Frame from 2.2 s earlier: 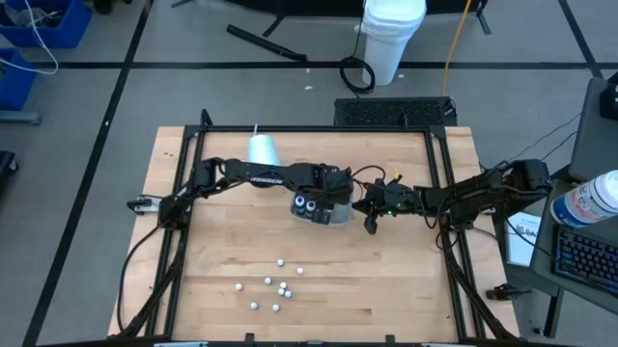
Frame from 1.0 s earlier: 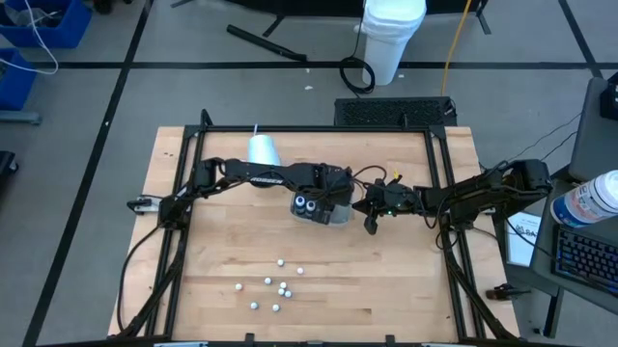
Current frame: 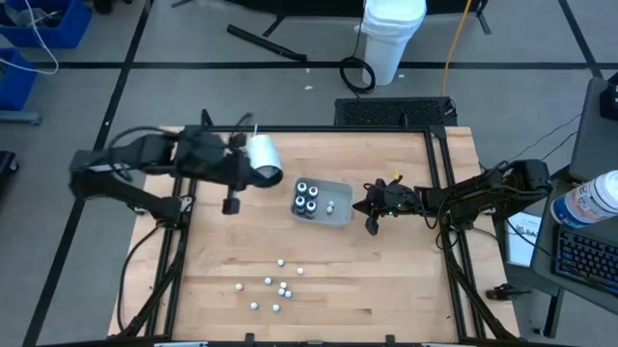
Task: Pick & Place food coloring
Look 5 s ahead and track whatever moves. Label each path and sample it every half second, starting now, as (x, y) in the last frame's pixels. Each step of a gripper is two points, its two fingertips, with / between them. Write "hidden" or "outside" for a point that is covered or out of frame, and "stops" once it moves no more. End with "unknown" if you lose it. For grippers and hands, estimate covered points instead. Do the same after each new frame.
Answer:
robot's left gripper: (269, 178)/(269, 179) (269, 203)/(269, 203) (264, 204)/(264, 204) (262, 207)/(262, 207) (262, 212)/(262, 213) (263, 204)/(263, 206) stops
robot's right gripper: (351, 205)/(351, 205) (350, 213)/(350, 213) (351, 220)/(351, 220) (359, 204)/(359, 204) (349, 216)/(349, 216) (320, 232)/(320, 231) (312, 236)/(312, 225) (313, 230)/(314, 220) (315, 228)/(317, 219) (316, 228)/(317, 221) (314, 230)/(314, 226)

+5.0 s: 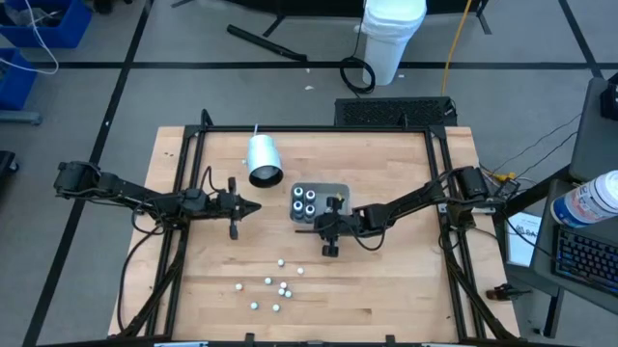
gray plastic container: (320, 204) (317, 211) (316, 217) (316, 222) (316, 226) (319, 227) (319, 227) (320, 227) (318, 229) stops
green food coloring bottle: (297, 195) (296, 200) (295, 206) (295, 211) (295, 216) stops
dark food coloring bottle: (310, 198) (308, 204) (307, 210) (308, 215) (307, 219) (308, 223) stops
dark food coloring bottle: (297, 209) (297, 215) (296, 221) (298, 227) (299, 231) stops
dark food coloring bottle: (309, 213) (308, 219) (307, 225) (308, 231) (310, 235) (314, 237) (314, 237) (314, 237) (312, 237) stops
robot's right gripper: (314, 230)/(314, 226) (311, 234)/(311, 233) (310, 242)/(310, 242) (310, 247)/(310, 247) (312, 250)/(312, 249) (308, 257)/(309, 249) (322, 251)/(323, 242) (334, 198)/(334, 197) (336, 198)/(336, 198) (336, 205)/(336, 205) (341, 198)/(341, 198)

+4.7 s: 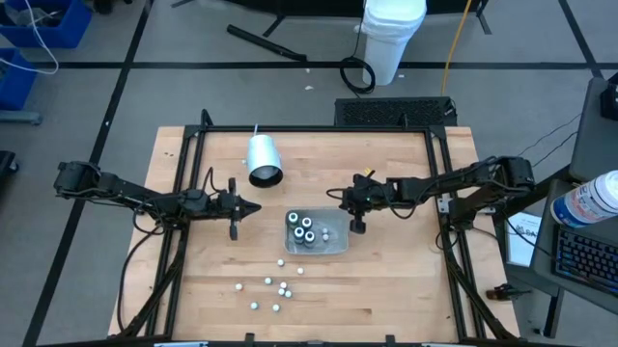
robot's right gripper: (338, 207)/(338, 207) (342, 188)/(342, 188) (321, 221)/(321, 221) (302, 274)/(300, 266) (305, 290)/(298, 281) (296, 288)/(289, 279) (301, 281)/(294, 272) (301, 280)/(294, 271) (301, 279)/(296, 272) stops

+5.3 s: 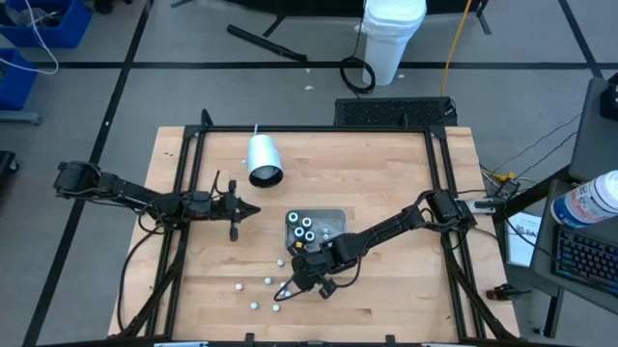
robot's right gripper: (300, 276)/(298, 273) (297, 281)/(296, 278) (301, 253)/(300, 250) (317, 226)/(316, 223) (331, 209)/(332, 206) (325, 217)/(325, 214) (320, 225)/(320, 222) stops

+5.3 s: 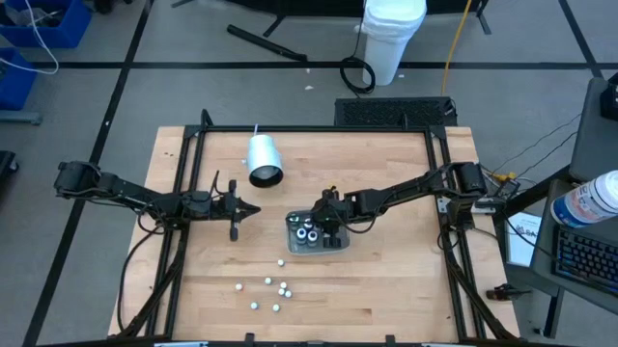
robot's right gripper: (319, 224)/(319, 221) (319, 224)/(319, 218) (321, 210)/(322, 204) (334, 188)/(334, 188) (340, 186)/(340, 186) (331, 190)/(331, 190) (338, 190)/(338, 190) (340, 191)/(340, 191) (341, 190)/(341, 190) (338, 193)/(338, 193) (335, 196)/(335, 196)

